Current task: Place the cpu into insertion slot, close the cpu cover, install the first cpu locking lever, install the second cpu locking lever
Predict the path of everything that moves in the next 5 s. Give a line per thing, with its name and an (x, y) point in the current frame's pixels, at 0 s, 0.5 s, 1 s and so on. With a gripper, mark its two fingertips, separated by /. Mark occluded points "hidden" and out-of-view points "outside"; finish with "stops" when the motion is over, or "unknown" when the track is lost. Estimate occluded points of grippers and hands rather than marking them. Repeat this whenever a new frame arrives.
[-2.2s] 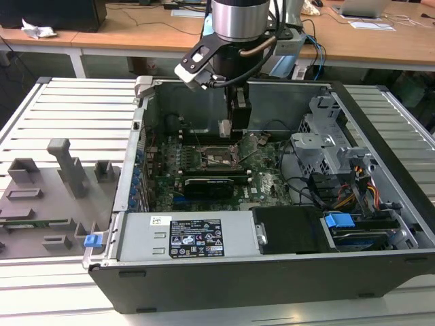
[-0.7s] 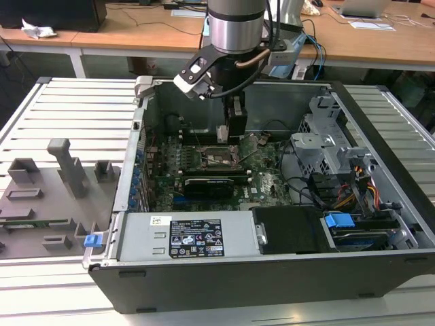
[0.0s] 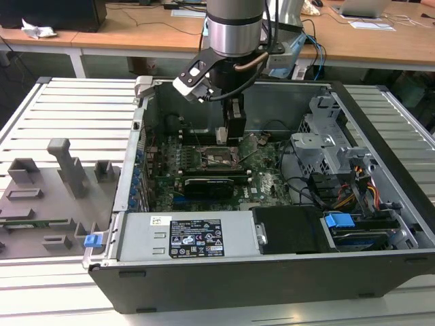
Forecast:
silver CPU chip: (229, 137) (227, 139) (225, 141) (224, 143) (223, 143) (222, 144) (221, 145) (220, 148) (219, 149) stops
gripper: (232, 146)/(229, 131) (230, 149)/(228, 133) (228, 150)/(226, 135) (227, 152)/(225, 137) (226, 152)/(223, 137) (224, 153)/(222, 138) (223, 155)/(221, 140) (222, 157)/(220, 143) (222, 159)/(220, 144) stops

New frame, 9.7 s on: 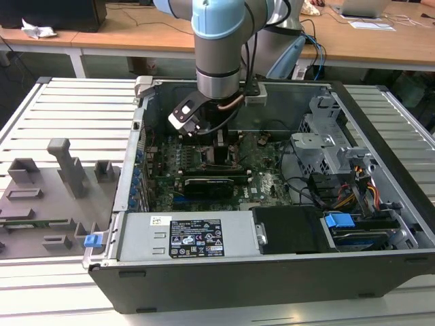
gripper: (220, 165)/(219, 151) (220, 166)/(219, 152) (220, 166)/(219, 152) (220, 167)/(219, 151) (220, 167)/(219, 151) (220, 166)/(219, 150) (220, 164)/(219, 148) (220, 161)/(219, 150) (220, 158)/(219, 152) (220, 155)/(220, 154) (220, 154)/(220, 154)

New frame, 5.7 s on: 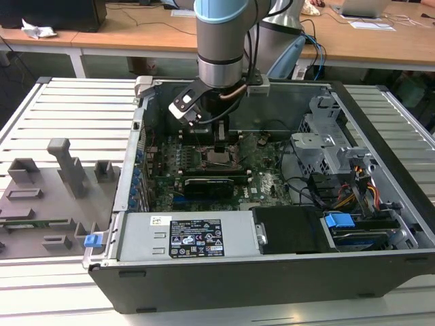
gripper: (220, 152)/(220, 152) (220, 151)/(220, 151) (220, 148)/(220, 148) (220, 145)/(220, 145) (220, 143)/(220, 143) (221, 141)/(221, 141) (221, 136)/(221, 136) (222, 132)/(222, 132) (228, 132)/(228, 132) (233, 132)/(233, 132) (239, 132)/(239, 132)

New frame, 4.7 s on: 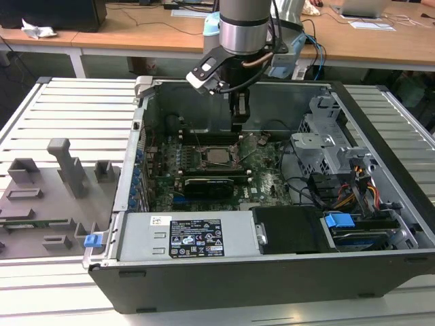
gripper: (236, 132)/(236, 132) (240, 132)/(240, 132) (244, 132)/(244, 132) (250, 133)/(250, 133) (253, 133)/(253, 133) (256, 133)/(256, 133) (258, 134)/(258, 134) (260, 135)/(260, 135) (261, 138)/(261, 137) (264, 139)/(263, 139) (263, 141)/(263, 141)

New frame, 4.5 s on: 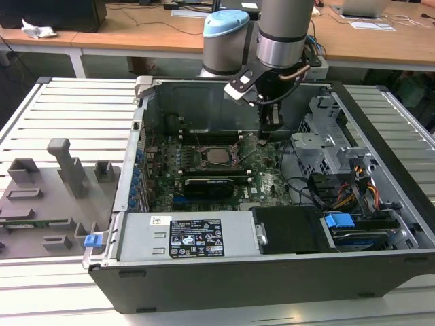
metal CPU socket cover: (246, 147) (246, 147) (246, 147) (245, 147) (244, 146) (243, 146) (241, 145) (239, 145) (236, 144) (230, 147) (220, 156)
gripper: (264, 139)/(263, 139) (263, 141)/(263, 141) (263, 142)/(263, 142) (260, 142)/(260, 142) (260, 142)/(260, 142) (258, 142)/(258, 142) (254, 142)/(254, 142) (249, 142)/(249, 142) (246, 142)/(246, 142) (243, 142)/(243, 142) (241, 142)/(241, 142)

